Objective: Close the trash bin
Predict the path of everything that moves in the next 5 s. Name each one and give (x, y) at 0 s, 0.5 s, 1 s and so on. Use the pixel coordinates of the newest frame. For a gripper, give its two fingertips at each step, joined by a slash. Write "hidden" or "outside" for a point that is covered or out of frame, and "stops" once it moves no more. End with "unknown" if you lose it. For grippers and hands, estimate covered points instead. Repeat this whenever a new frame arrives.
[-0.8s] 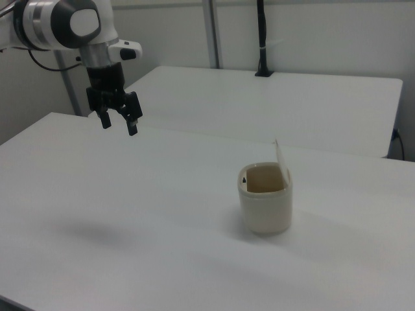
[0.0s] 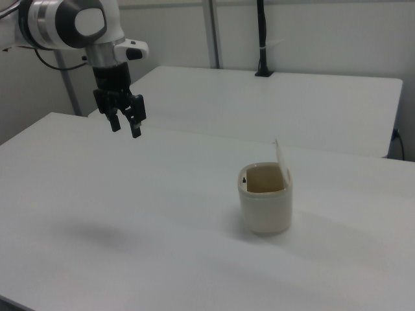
cream trash bin lid: (282, 163) (282, 163) (282, 163) (282, 163) (280, 164) (277, 165) (270, 172) (265, 178) (265, 180) (266, 181) (265, 184)
gripper: (137, 136)/(118, 130) (176, 136)/(175, 136) (242, 130)/(241, 130) (277, 130)/(276, 129) (280, 142)/(280, 141) (275, 148)/(274, 147) (257, 169)/(257, 168) (257, 171)/(256, 170) (257, 172)/(257, 171) (258, 174)/(257, 174) (251, 181)/(251, 181)

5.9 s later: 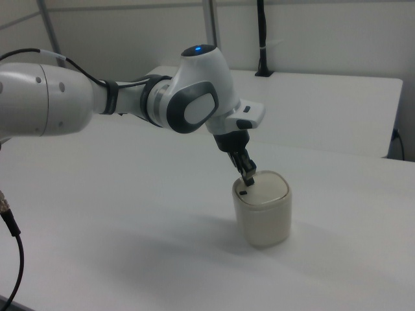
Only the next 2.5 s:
gripper: (251, 184)/(250, 183) (251, 185)/(251, 184) (252, 191)/(252, 190) (254, 200)/(253, 199) (254, 198)/(253, 197) (221, 170)/(212, 162)

